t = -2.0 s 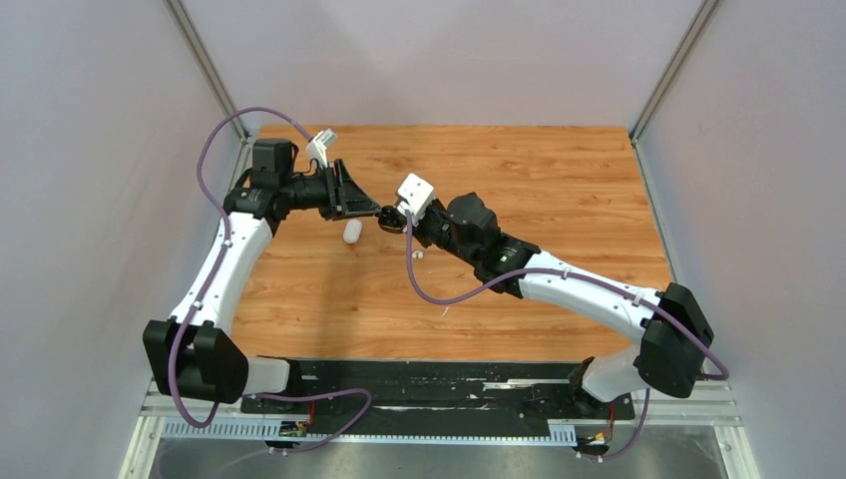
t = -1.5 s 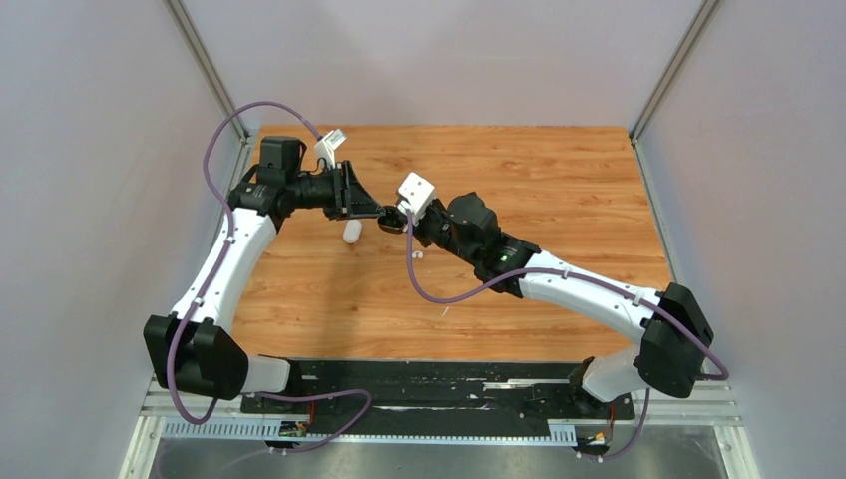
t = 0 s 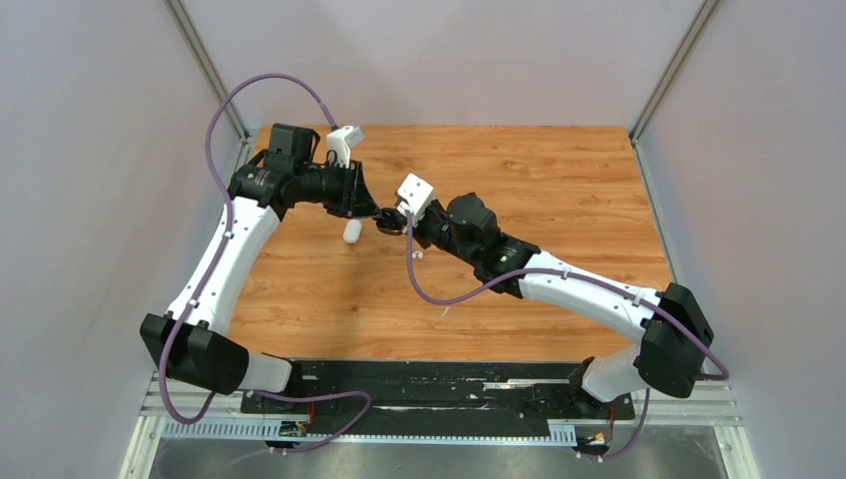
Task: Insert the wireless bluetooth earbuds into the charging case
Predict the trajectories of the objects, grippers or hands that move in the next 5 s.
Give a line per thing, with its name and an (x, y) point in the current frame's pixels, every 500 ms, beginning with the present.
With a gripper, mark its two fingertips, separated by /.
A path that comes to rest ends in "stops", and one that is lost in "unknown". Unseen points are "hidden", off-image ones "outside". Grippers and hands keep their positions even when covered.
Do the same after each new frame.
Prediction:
robot's left gripper: (377, 212)/(382, 213) (376, 216)/(380, 217) (378, 221)/(384, 223) (375, 218)/(387, 223) (376, 214)/(388, 220) (369, 210)/(385, 217) (379, 217)/(393, 223) stops

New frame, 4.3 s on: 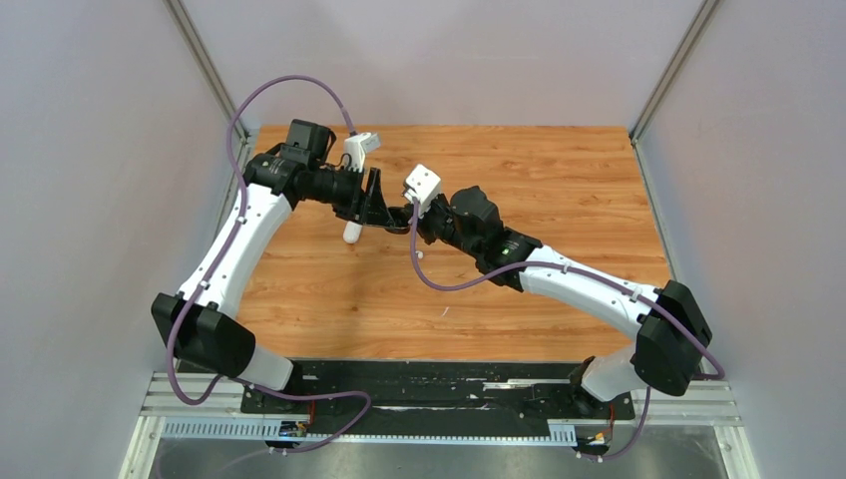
black charging case: (398, 221) (398, 221) (398, 221) (398, 221) (398, 221) (402, 225) (406, 230) (404, 235) stops
robot's left gripper: (382, 221)/(395, 225) (382, 222)/(394, 223) (384, 225)/(393, 223) (385, 229)/(396, 226) (386, 229)/(395, 227) (376, 234)/(390, 234) (374, 239)/(389, 238) (385, 233)/(397, 229) (389, 234)/(400, 228) (387, 240)/(398, 234) (386, 244)/(397, 237)

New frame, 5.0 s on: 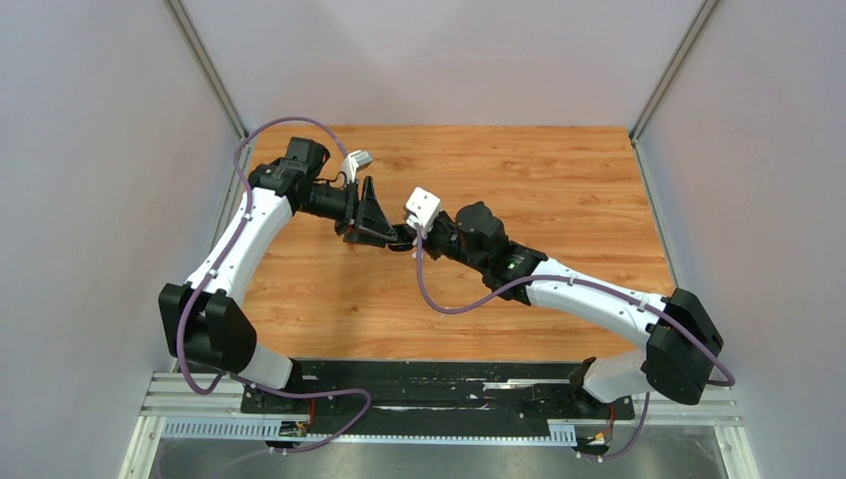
black charging case: (400, 238) (400, 236) (398, 237) (397, 243) (409, 241) (406, 256) stops
robot's left gripper: (387, 244)/(397, 237) (388, 243)/(398, 237) (392, 245)/(400, 238) (390, 228)/(396, 221) (372, 241)/(387, 239) (386, 250)/(395, 244) (390, 255)/(398, 249) (393, 255)/(401, 250) (393, 256)/(399, 253) (394, 259)/(401, 255) (398, 261)/(405, 256)
robot's right gripper: (404, 227)/(407, 223) (403, 225)/(405, 222) (401, 227)/(403, 223) (404, 231)/(406, 227) (418, 232)/(420, 229) (415, 248)/(417, 245) stops

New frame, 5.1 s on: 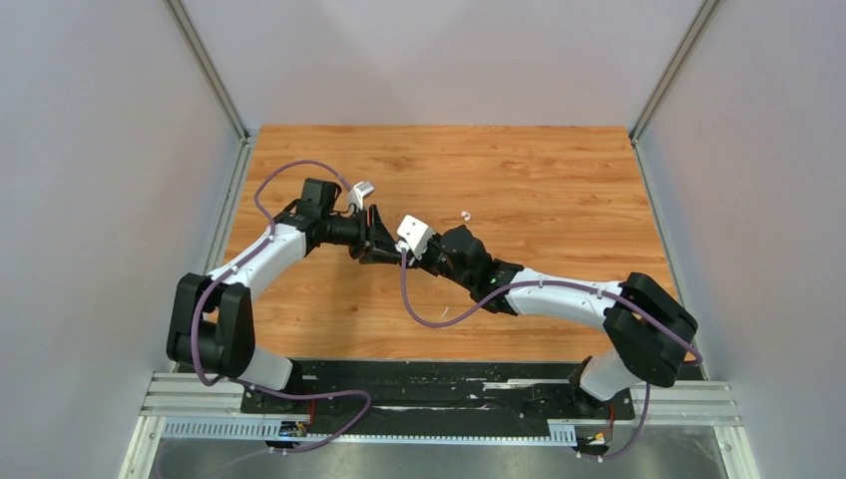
black charging case: (406, 257) (407, 257) (407, 256) (428, 239) (465, 280) (477, 283) stops
robot's left gripper: (399, 260)/(406, 254) (408, 261)/(412, 254) (401, 262)/(408, 250) (378, 246)/(387, 253) (365, 236)/(380, 248) (362, 238)/(378, 250) (346, 241)/(367, 247) (334, 227)/(355, 227) (346, 222)/(360, 222) (352, 238)/(373, 240) (350, 238)/(368, 237)
robot's right gripper: (412, 246)/(414, 243) (410, 246)/(412, 243) (411, 244)/(413, 241) (430, 220)/(433, 217) (476, 274)/(478, 272) (498, 255)/(514, 245) (467, 248)/(477, 233) (449, 230)/(459, 216) (464, 241)/(475, 225) (464, 241)/(476, 226) (465, 247)/(477, 232)

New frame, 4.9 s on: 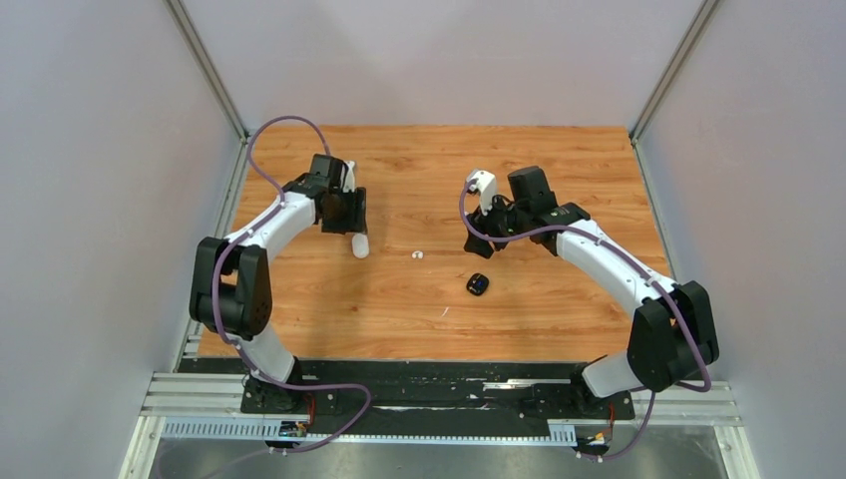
white charging case: (360, 245) (364, 245) (373, 245) (378, 246) (410, 226) (412, 247) (414, 234) (415, 234) (418, 229) (432, 206) (437, 190)
robot's left gripper: (347, 232)/(367, 231) (359, 243)/(370, 242) (370, 243)/(382, 244) (377, 245)/(387, 247) (414, 225)/(416, 233) (413, 247)/(412, 259) (412, 230)/(414, 242) (415, 234)/(416, 245) (416, 236)/(417, 246) (397, 195)/(406, 212) (421, 194)/(419, 208)
robot's right gripper: (465, 248)/(477, 233) (467, 245)/(479, 230) (467, 245)/(480, 230) (466, 246)/(479, 232) (453, 258)/(460, 238) (437, 249)/(442, 228) (422, 244)/(430, 231) (419, 235)/(424, 228) (417, 235)/(418, 233) (449, 206)/(452, 201) (444, 192)/(446, 186)

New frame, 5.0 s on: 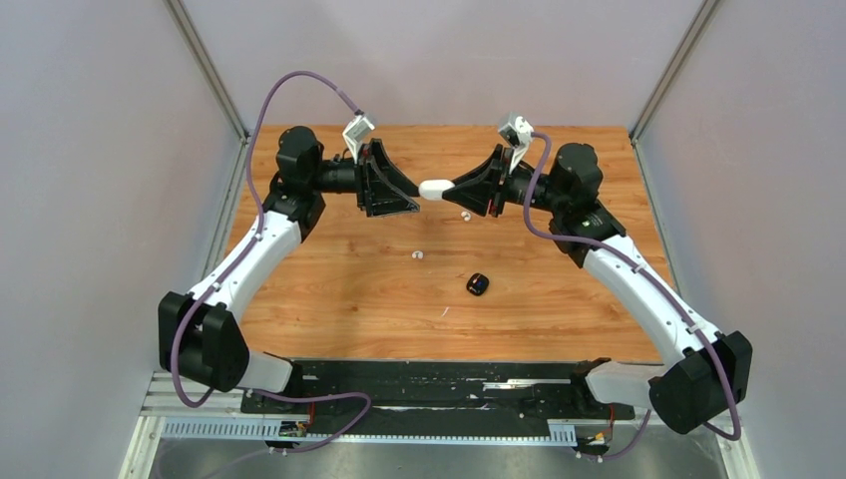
white charging case: (436, 189) (434, 194) (431, 199) (426, 211) (417, 235) (416, 234) (417, 234) (421, 229) (428, 228) (425, 246) (424, 247)
robot's left gripper: (421, 193)/(420, 207) (426, 193)/(425, 202) (427, 196)/(426, 201) (421, 221)/(420, 226) (411, 238)/(411, 244) (410, 238)/(410, 244) (409, 239)/(409, 246) (414, 234)/(414, 240) (410, 227)/(412, 244) (414, 216)/(417, 229) (421, 232)/(424, 242)
robot's right gripper: (443, 192)/(445, 186) (435, 194)/(437, 188) (432, 204)/(440, 187) (435, 219)/(441, 190) (422, 237)/(427, 213) (416, 237)/(420, 223) (421, 220)/(425, 211) (423, 221)/(426, 213) (429, 219)/(430, 216) (425, 240)/(424, 236) (423, 241)/(423, 238)

